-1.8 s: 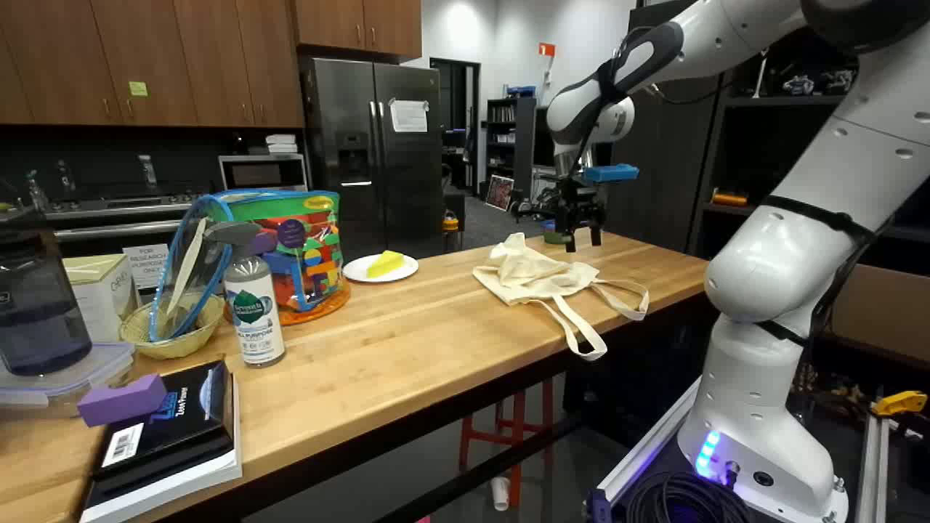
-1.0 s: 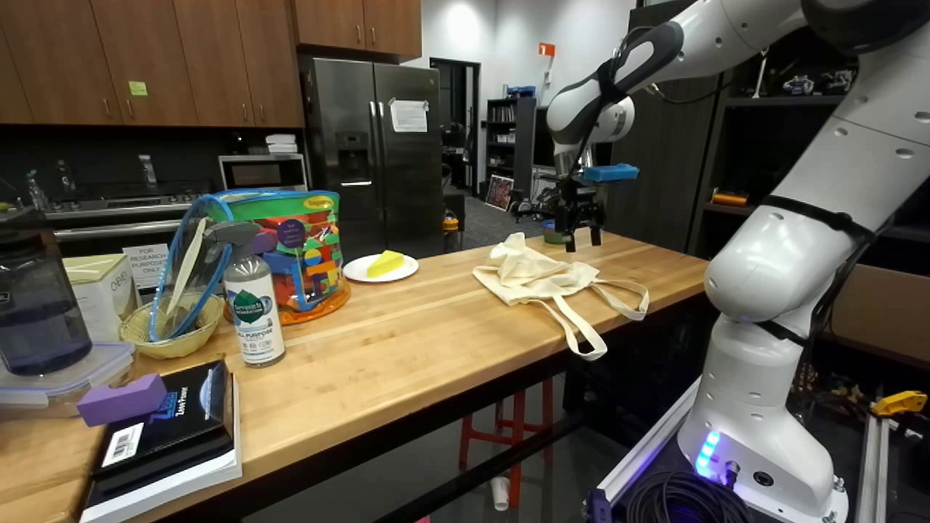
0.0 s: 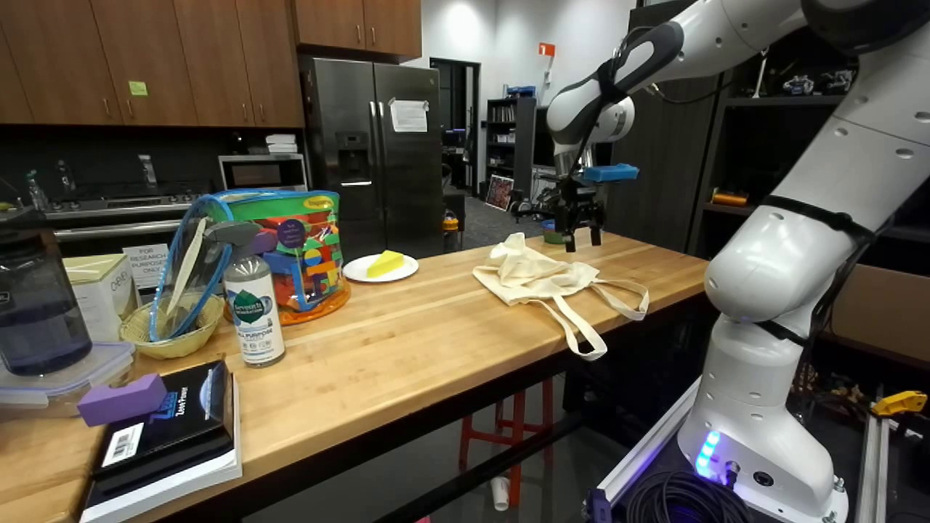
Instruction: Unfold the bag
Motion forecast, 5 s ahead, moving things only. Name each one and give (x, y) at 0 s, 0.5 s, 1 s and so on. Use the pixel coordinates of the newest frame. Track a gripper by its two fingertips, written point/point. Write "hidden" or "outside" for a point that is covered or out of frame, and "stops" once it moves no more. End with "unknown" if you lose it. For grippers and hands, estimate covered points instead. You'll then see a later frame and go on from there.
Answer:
gripper: (596, 247)/(572, 253) (596, 247)/(572, 253) (581, 247)/(557, 255) (554, 242)/(528, 251) (537, 232)/(511, 242) (532, 232)/(509, 243) (532, 231)/(508, 242) (532, 231)/(508, 243) (538, 233)/(514, 244) (528, 232)/(503, 242) (524, 247)/(499, 258)

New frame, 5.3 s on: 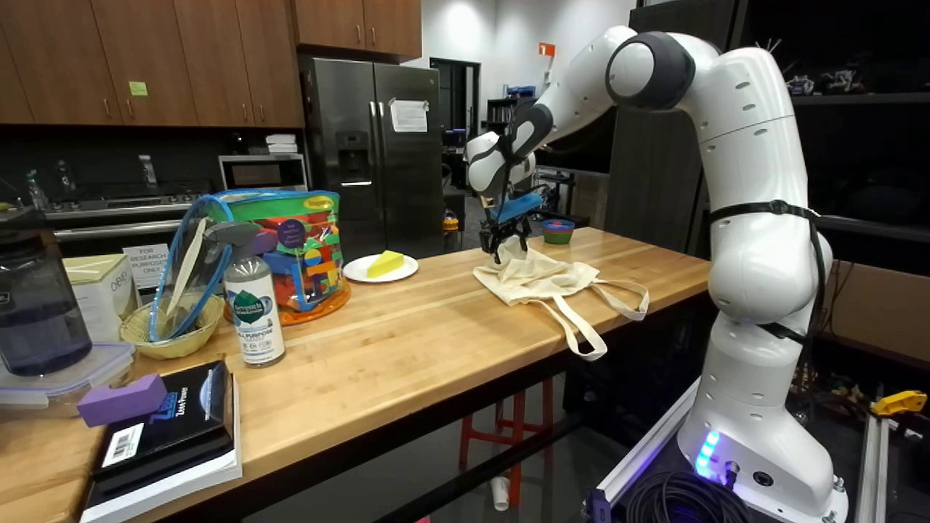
cream canvas tote bag: (543, 282) (543, 282) (543, 282) (546, 282) (547, 281) (546, 278) (541, 276) (532, 280) (516, 289) (502, 300) (496, 307)
gripper: (525, 251)/(500, 263) (524, 251)/(500, 263) (522, 253)/(498, 265) (512, 259)/(502, 264) (503, 261)/(503, 261) (495, 246)/(495, 247) (490, 232)/(490, 232) (477, 241)/(477, 241) (458, 251)/(458, 251) (441, 261)/(440, 261) (433, 277)/(433, 278)

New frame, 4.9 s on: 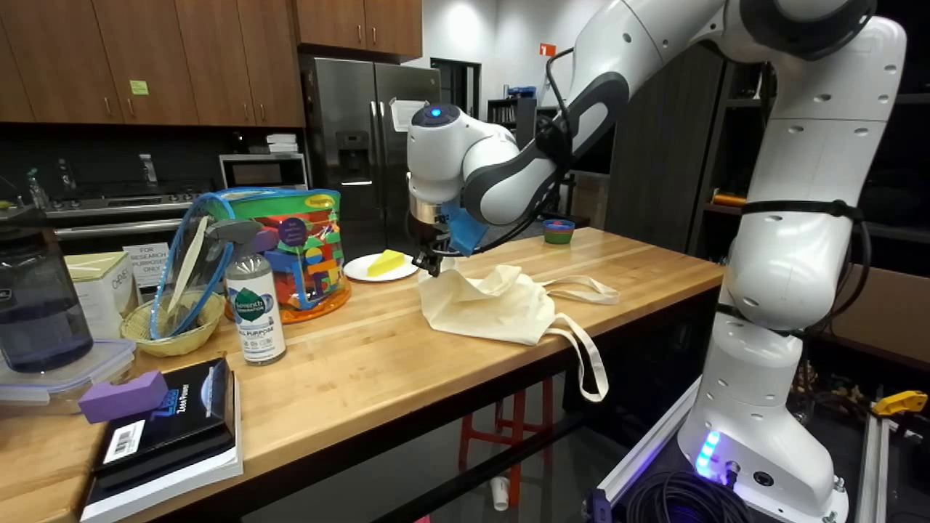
cream canvas tote bag: (496, 307) (496, 308) (497, 309) (496, 308) (496, 308) (495, 308) (495, 310) (495, 313) (490, 316) (480, 328) (478, 331)
gripper: (433, 273)/(433, 274) (435, 280)/(435, 280) (455, 265)/(453, 268) (479, 253)/(473, 257) (478, 253)/(470, 259) (474, 246)/(454, 259) (461, 256)/(433, 267) (457, 272)/(431, 284) (447, 275)/(424, 293) (414, 289)/(382, 313) (410, 304)/(364, 332)

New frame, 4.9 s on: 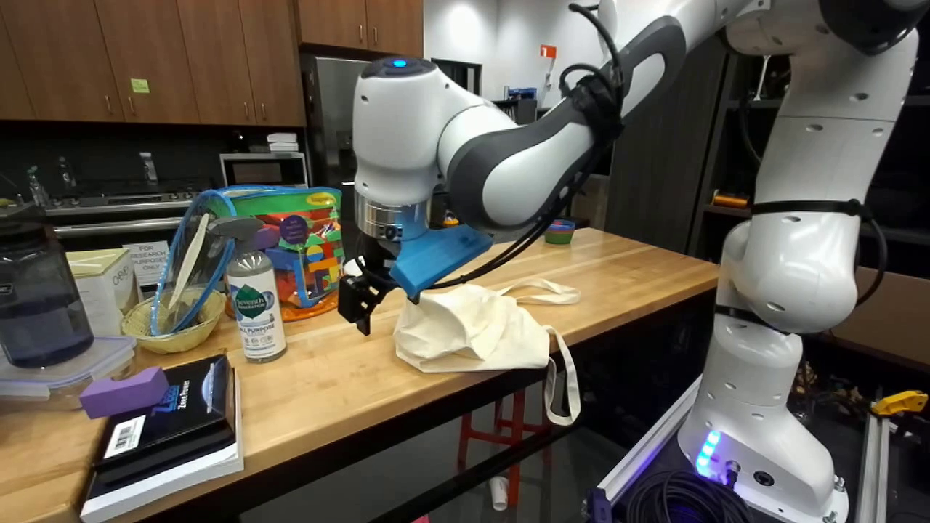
cream canvas tote bag: (478, 331) (478, 331) (478, 331) (478, 332) (479, 332) (479, 333) (477, 333) (466, 335) (460, 328) (463, 317) (473, 311)
gripper: (410, 303)/(365, 330) (411, 304)/(365, 332) (414, 289)/(369, 314) (431, 275)/(389, 299) (439, 280)/(400, 304) (441, 303)/(409, 325) (420, 313)/(410, 321) (406, 297)/(405, 298) (406, 275)/(405, 275) (421, 251)/(420, 251) (439, 239)/(438, 239)

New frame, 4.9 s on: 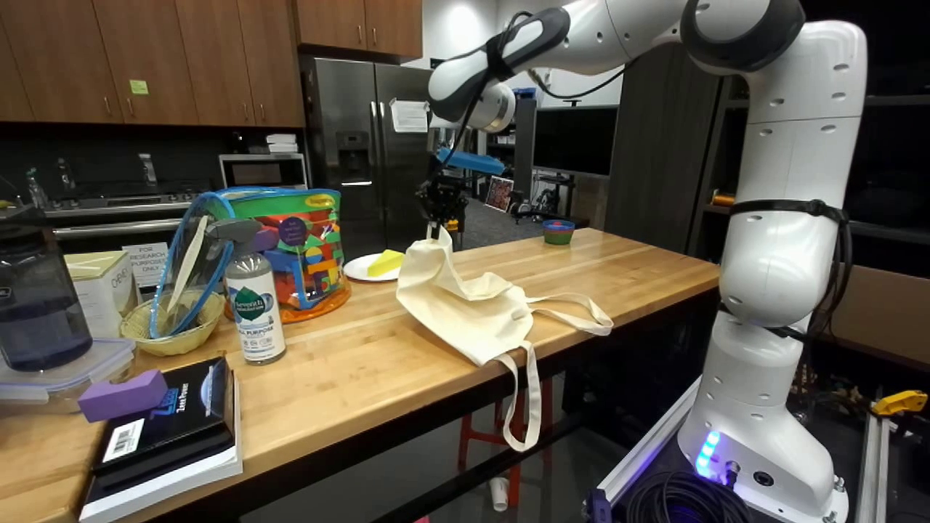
cream canvas tote bag: (471, 312) (485, 305) (496, 298) (501, 292) (500, 291) (497, 298) stops
gripper: (437, 240)/(435, 240) (455, 236)/(453, 236) (469, 230)/(468, 230) (474, 223)/(473, 223) (474, 225)/(473, 225) (455, 238)/(454, 238) (453, 240)/(452, 240) stops

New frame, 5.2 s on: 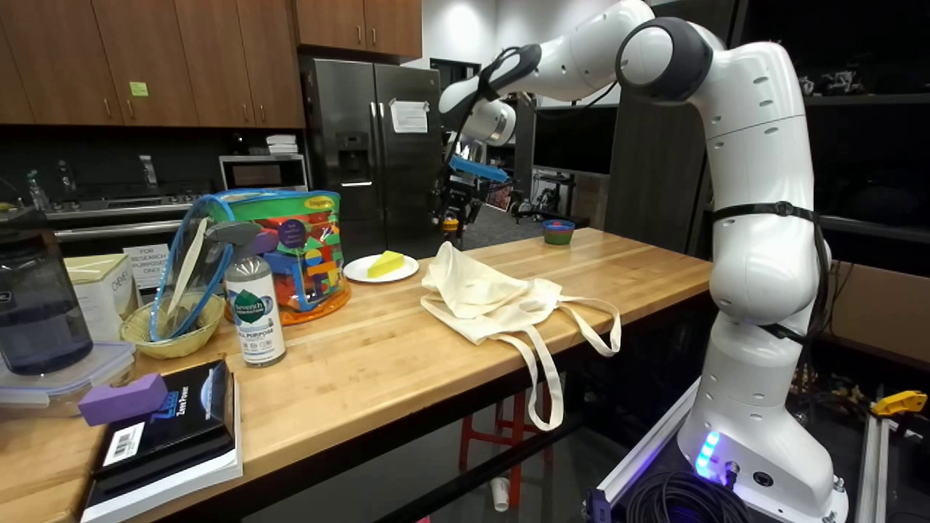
cream canvas tote bag: (497, 304) (497, 304) (497, 304) (497, 304) (498, 302) (507, 297) (513, 286) (516, 282) stops
gripper: (457, 238)/(438, 234) (469, 242)/(439, 235) (467, 256)/(437, 252) (458, 263)/(436, 263) (451, 260)/(447, 260) (465, 249)/(464, 249) (483, 240)/(481, 240) (500, 240)/(499, 239) (504, 230)/(503, 229) (499, 224)/(498, 224) (494, 230)/(492, 230)

